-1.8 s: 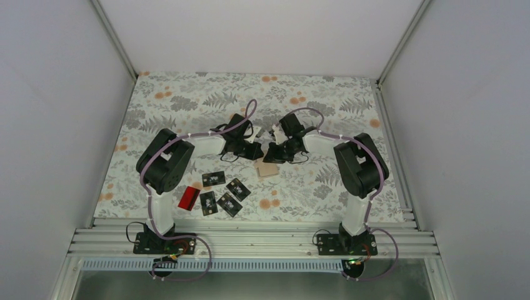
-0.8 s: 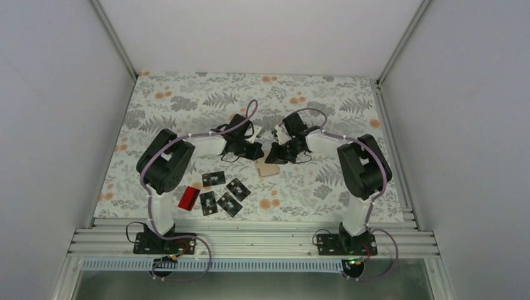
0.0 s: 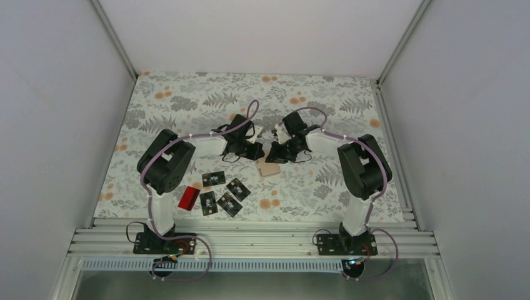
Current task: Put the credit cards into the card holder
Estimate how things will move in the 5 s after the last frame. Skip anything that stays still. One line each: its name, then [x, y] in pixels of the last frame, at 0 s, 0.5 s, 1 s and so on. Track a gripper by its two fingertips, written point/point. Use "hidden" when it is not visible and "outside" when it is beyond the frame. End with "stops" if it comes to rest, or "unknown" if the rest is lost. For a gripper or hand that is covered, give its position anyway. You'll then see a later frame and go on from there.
robot's left gripper: [263, 155]/[263, 155] [263, 155]/[263, 155] [263, 155]/[263, 155] [263, 155]/[263, 155] [254, 147]/[261, 150] [229, 119]/[253, 127] [178, 109]/[209, 112] [160, 128]/[189, 128] [160, 136]/[186, 136] [158, 126]/[185, 128] [160, 127]/[186, 129]
robot's right gripper: [268, 160]/[268, 161] [267, 161]/[268, 161] [268, 161]/[269, 162] [265, 160]/[271, 160] [262, 144]/[283, 145] [278, 111]/[303, 109] [312, 113]/[341, 112] [336, 140]/[362, 143] [328, 132]/[353, 133] [325, 129]/[349, 127] [324, 128]/[349, 126]

